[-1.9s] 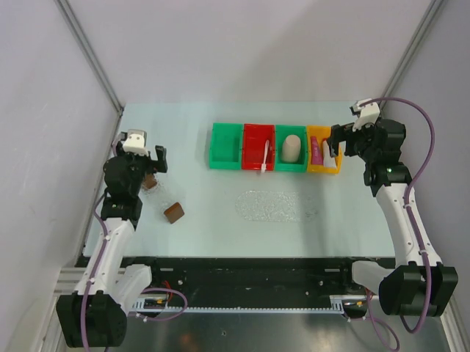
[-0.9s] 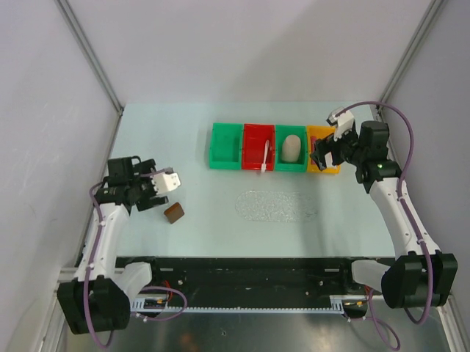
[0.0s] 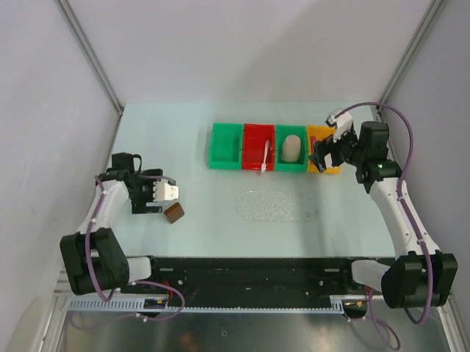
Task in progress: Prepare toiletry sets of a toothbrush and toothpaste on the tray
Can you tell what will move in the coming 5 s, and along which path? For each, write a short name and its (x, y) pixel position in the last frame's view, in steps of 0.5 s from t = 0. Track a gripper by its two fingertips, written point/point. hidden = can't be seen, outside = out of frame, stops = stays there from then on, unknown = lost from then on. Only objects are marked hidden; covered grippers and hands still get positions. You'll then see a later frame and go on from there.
clear holder with brown wooden ends: (162, 197) (162, 197) (168, 198) (176, 200) (198, 204) (205, 209) (228, 189) (252, 173) (274, 188) (286, 191) (280, 193)
robot's left gripper: (150, 183)/(149, 208) (153, 187)/(151, 210) (153, 191)/(153, 207) (166, 199)/(167, 207) (188, 200)/(189, 203) (194, 202)/(194, 202) (211, 183)/(211, 183) (241, 171)/(241, 171) (265, 187)/(265, 187) (278, 191)/(278, 191) (270, 195)/(270, 195)
robot's right gripper: (310, 156)/(331, 142) (311, 157)/(331, 143) (311, 158)/(331, 145) (310, 159)/(330, 145) (311, 158)/(331, 145) (311, 158)/(331, 145) (312, 158)/(333, 145) (319, 155)/(341, 143) (335, 151)/(360, 144) stops

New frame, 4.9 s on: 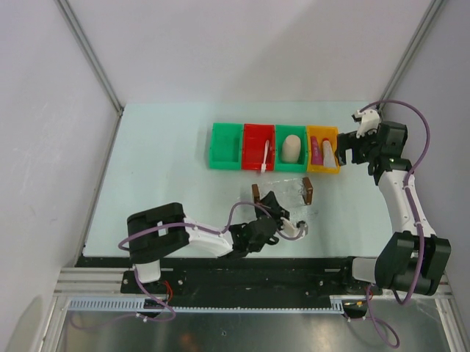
clear holder with brown wooden ends: (282, 193) (273, 195) (267, 198) (266, 201) (266, 202) (266, 203) (267, 213) (269, 220) stops
robot's left gripper: (273, 193)/(273, 193) (260, 199)/(260, 199) (258, 199)/(258, 199) (258, 202)/(258, 202) (256, 199)/(255, 207) (255, 196)/(255, 209) (263, 195)/(268, 212) (264, 201)/(268, 221) (267, 207)/(268, 229) (269, 218)/(264, 238) (269, 228)/(265, 238)
robot's right gripper: (336, 153)/(361, 146) (335, 153)/(359, 147) (335, 154)/(359, 147) (334, 155)/(358, 148) (334, 155)/(358, 149) (334, 156)/(357, 149) (333, 156)/(357, 150) (330, 158)/(353, 151) (328, 160)/(351, 152) stops

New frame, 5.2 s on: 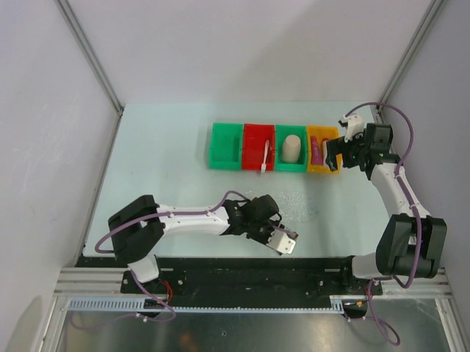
clear holder with brown wooden ends: (269, 222) (268, 217) (268, 210) (262, 213) (258, 215) (261, 212) (259, 214) (258, 216) (259, 213) (259, 212) (260, 209)
robot's left gripper: (269, 230)/(266, 237) (266, 234)/(266, 234) (273, 217)/(273, 217) (267, 219)/(267, 219) (262, 220)/(262, 220) (266, 217)/(266, 217) (267, 217)/(266, 219) (268, 215)/(267, 220) (268, 217)/(267, 217) (268, 211)/(267, 216) (268, 203)/(267, 212)

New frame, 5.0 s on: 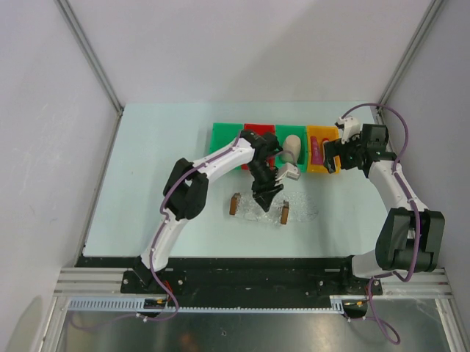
clear holder with brown wooden ends: (260, 209) (261, 202) (261, 201) (261, 201) (262, 201) (262, 198) (263, 195) stops
robot's left gripper: (268, 202)/(268, 211) (268, 194)/(268, 207) (269, 188)/(268, 204) (269, 182)/(269, 201) (259, 182)/(258, 205) (260, 179)/(258, 202) (260, 177)/(257, 201) (261, 174)/(256, 198) (266, 173)/(256, 196) (265, 179)/(254, 201) (265, 181)/(254, 202)

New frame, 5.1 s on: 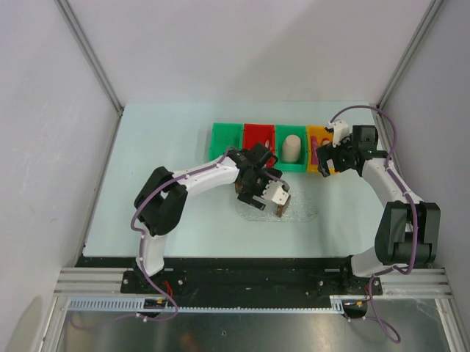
clear holder with brown wooden ends: (261, 194) (261, 195) (262, 196) (267, 199) (269, 200) (269, 202) stops
robot's left gripper: (265, 181)/(254, 202) (265, 183)/(255, 203) (264, 184)/(259, 203) (265, 189)/(266, 208) (265, 189)/(269, 208) (265, 191)/(269, 210) (265, 193)/(268, 213) (265, 195)/(268, 215) (264, 194)/(267, 218) (265, 187)/(268, 212) (268, 175)/(272, 202)

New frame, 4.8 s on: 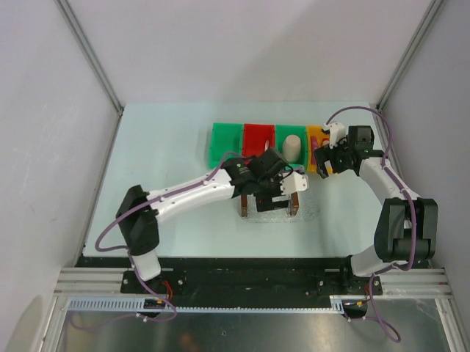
beige cup: (291, 148) (291, 148) (291, 148) (291, 148) (291, 148) (291, 148) (293, 137) (294, 127) (288, 132) (280, 139) (277, 141)
robot's left gripper: (268, 179)/(271, 205) (258, 159)/(267, 185) (237, 142)/(251, 165) (230, 146)/(244, 168) (230, 147)/(244, 170) (230, 149)/(243, 171) (232, 147)/(246, 169) (244, 137)/(258, 158) (244, 131)/(260, 154) (251, 132)/(265, 154) (259, 138)/(268, 152)
robot's right gripper: (318, 171)/(339, 161) (310, 161)/(331, 150) (294, 148)/(315, 135) (288, 151)/(308, 138) (284, 152)/(301, 141) (285, 150)/(298, 142) (288, 139)/(301, 130) (302, 118)/(317, 112) (293, 134)/(295, 133) (288, 134)/(287, 133) (285, 137)/(283, 135)

